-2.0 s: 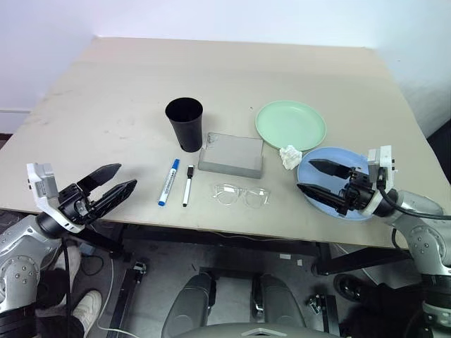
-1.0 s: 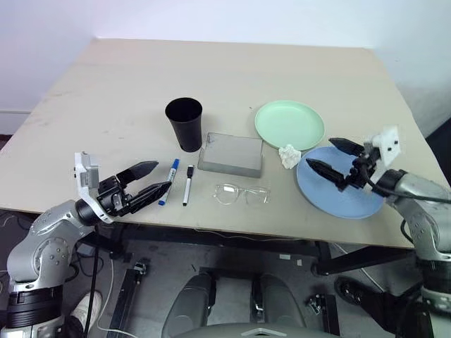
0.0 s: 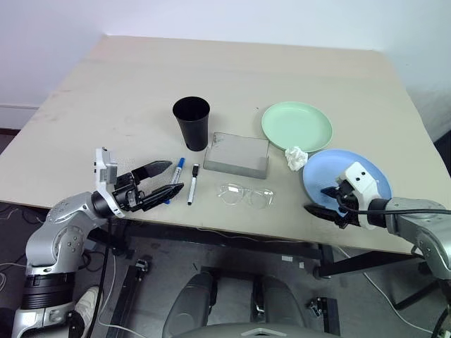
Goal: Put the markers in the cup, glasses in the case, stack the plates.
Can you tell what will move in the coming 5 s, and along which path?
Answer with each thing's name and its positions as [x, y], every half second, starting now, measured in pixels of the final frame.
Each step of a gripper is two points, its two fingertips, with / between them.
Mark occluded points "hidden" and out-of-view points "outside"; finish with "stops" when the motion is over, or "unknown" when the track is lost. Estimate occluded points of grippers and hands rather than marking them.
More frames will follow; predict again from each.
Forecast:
blue plate: [347, 186] [338, 174] [340, 163] [346, 139] [303, 97] [276, 103] [278, 113] stops
green plate: [297, 127] [288, 125] [288, 120] [290, 119] [287, 118] [283, 118] [278, 118] stops
crumpled white tissue: [296, 158] [287, 156] [292, 154] [294, 153] [291, 152] [287, 151] [283, 150] [283, 149] [281, 151] [281, 154] [280, 150]
clear glasses: [246, 195] [240, 193] [241, 194] [241, 195] [239, 195] [236, 194] [233, 194] stops
grey glasses case: [237, 156] [230, 154] [232, 155] [231, 155] [229, 155] [226, 154] [222, 154] stops
blue-capped marker: [175, 181] [169, 181] [170, 181] [169, 183] [166, 183] [164, 183] stops
black-capped marker: [193, 184] [188, 184] [189, 185] [188, 186] [185, 187] [182, 187] stops
left gripper: [172, 163]/[185, 184] [185, 170]/[196, 201] [183, 181]/[192, 213] [180, 184]/[190, 216] [177, 184]/[188, 214] [177, 181]/[189, 212] [178, 177]/[192, 208] [178, 177]/[192, 208] [177, 178]/[190, 209] stops
right gripper: [321, 191]/[304, 206] [315, 189]/[310, 194] [326, 173]/[319, 177] [336, 148]/[329, 154] [294, 109]/[288, 115] [265, 114]/[259, 120] [268, 119]/[258, 131] [290, 113]/[274, 127] [291, 133]/[280, 143] [288, 143]/[282, 149] [286, 142]/[282, 146]

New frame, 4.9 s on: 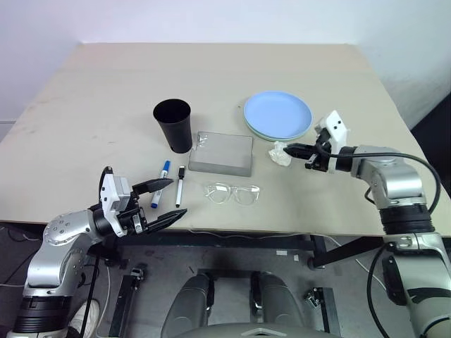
crumpled white tissue: [280, 154] [277, 134] [274, 118] [277, 115] [278, 114] [278, 114] [278, 114] [276, 114] stops
clear glasses: [232, 194] [232, 194] [232, 194] [232, 194] [232, 194] [232, 194] [232, 194] [228, 193] [232, 183] [231, 143] [223, 153]
left gripper: [174, 180]/[187, 210] [174, 176]/[189, 205] [173, 173]/[188, 202] [170, 172]/[185, 200] [169, 171]/[185, 199] [169, 171]/[185, 200] [169, 173]/[185, 202] [170, 174]/[185, 203] [171, 173]/[186, 201] [172, 176]/[186, 205] [170, 179]/[185, 207]
right gripper: [287, 146]/[283, 149] [281, 128]/[277, 132] [275, 111]/[270, 116] [266, 114]/[256, 134] [246, 159]/[241, 185] [231, 176]/[226, 202] [228, 180]/[224, 198] [224, 186]/[223, 190] [228, 178]/[227, 182] [227, 138]/[225, 142] [220, 148]/[218, 151]

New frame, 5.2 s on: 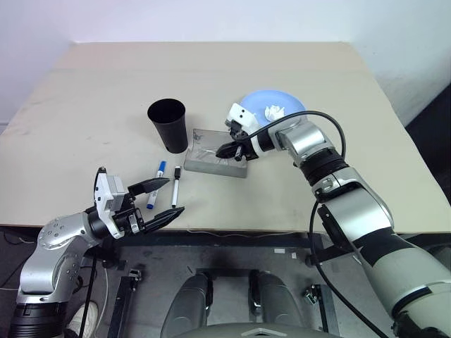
clear glasses: [220, 156] [216, 157] [213, 157] [209, 158] [209, 160] stops
left gripper: [170, 180]/[185, 208] [171, 178]/[186, 206] [172, 175]/[187, 203] [173, 173]/[189, 201] [174, 171]/[191, 200] [175, 171]/[191, 200] [173, 174]/[188, 202] stops
right gripper: [217, 151]/[216, 155] [214, 158]/[211, 163] [211, 162]/[207, 170] [209, 166]/[202, 177] [209, 158]/[198, 175] [205, 148]/[195, 166] [206, 144]/[197, 164] [211, 147]/[202, 166] [213, 139]/[206, 154] [216, 133]/[211, 142] [218, 127]/[217, 131]

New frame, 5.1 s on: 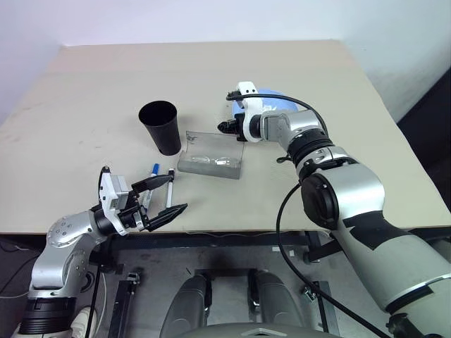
grey glasses case: [211, 155] [211, 158] [210, 162] [209, 163] [210, 163] [210, 163] [210, 163] [211, 163] stops
blue-capped marker: [150, 187] [151, 187] [150, 187] [150, 187] [151, 187] [151, 187] [151, 187] [152, 186] [154, 185] [155, 184] [160, 185]
left gripper: [173, 177]/[188, 204] [173, 178]/[188, 205] [172, 179]/[188, 205] [171, 178]/[187, 205] [171, 178]/[186, 205] [165, 173]/[182, 198] [144, 163]/[166, 182] [126, 162]/[154, 173] [128, 168]/[157, 174] [131, 174]/[161, 175] [135, 176]/[164, 177]
right gripper: [218, 125]/[218, 128] [217, 135]/[216, 138] [216, 151]/[215, 154] [215, 161]/[213, 163] [212, 157]/[211, 160] [209, 149]/[208, 153] [214, 135]/[208, 145] [224, 121]/[212, 141] [222, 119]/[210, 139] stops

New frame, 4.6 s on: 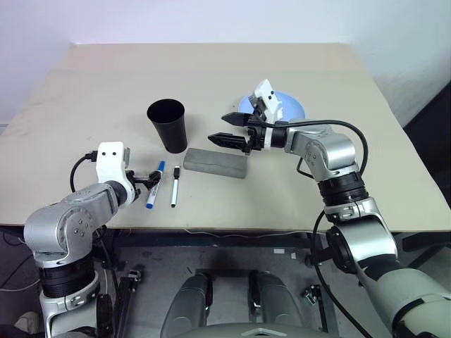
blue-capped marker: [156, 184] [161, 185] [166, 186] [167, 186] [156, 186] [147, 187] [149, 173] [157, 123] [154, 72] [159, 82] [163, 90]
left gripper: [130, 174]/[160, 175] [136, 176]/[165, 177] [142, 179]/[171, 180] [145, 180]/[171, 181] [146, 181]/[161, 181] [145, 182]/[153, 183] [150, 168]/[156, 170] [157, 120]/[163, 123] [152, 69]/[160, 72] [156, 79]/[164, 81] [160, 87]/[170, 89]
right gripper: [221, 118]/[208, 137] [224, 117]/[210, 136] [227, 117]/[212, 135] [229, 118]/[214, 134] [235, 121]/[218, 134] [239, 124]/[221, 135] [233, 125]/[217, 139] [229, 128]/[217, 145] [241, 130]/[229, 148] [245, 129]/[231, 146] [247, 128]/[234, 146]

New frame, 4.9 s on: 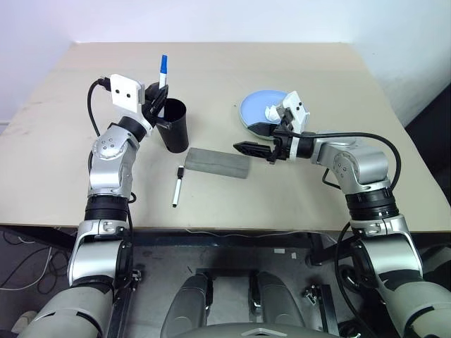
blue-capped marker: [163, 87] [165, 102] [168, 118] [170, 125] [171, 125] [171, 125] [172, 125] [178, 125] hidden hidden hidden
black-capped marker: [178, 187] [178, 187] [178, 187] [178, 186] [179, 186] [179, 186] [174, 185] [171, 177] [186, 141] [195, 100] [179, 84]
left gripper: [160, 84]/[168, 86] [160, 99]/[177, 102] [159, 114]/[187, 118] [156, 143]/[186, 146] [151, 180]/[178, 180] [164, 179]/[186, 179] [165, 177]/[180, 177] [169, 164]/[176, 165] [188, 128]/[195, 130] [201, 87]/[206, 89] [178, 72]/[185, 74]
right gripper: [247, 127]/[233, 146] [249, 128]/[236, 146] [252, 129]/[240, 147] [253, 129]/[243, 150] [252, 129]/[246, 155] [256, 126]/[247, 149] [257, 127]/[247, 148] [256, 125]/[245, 147] stops

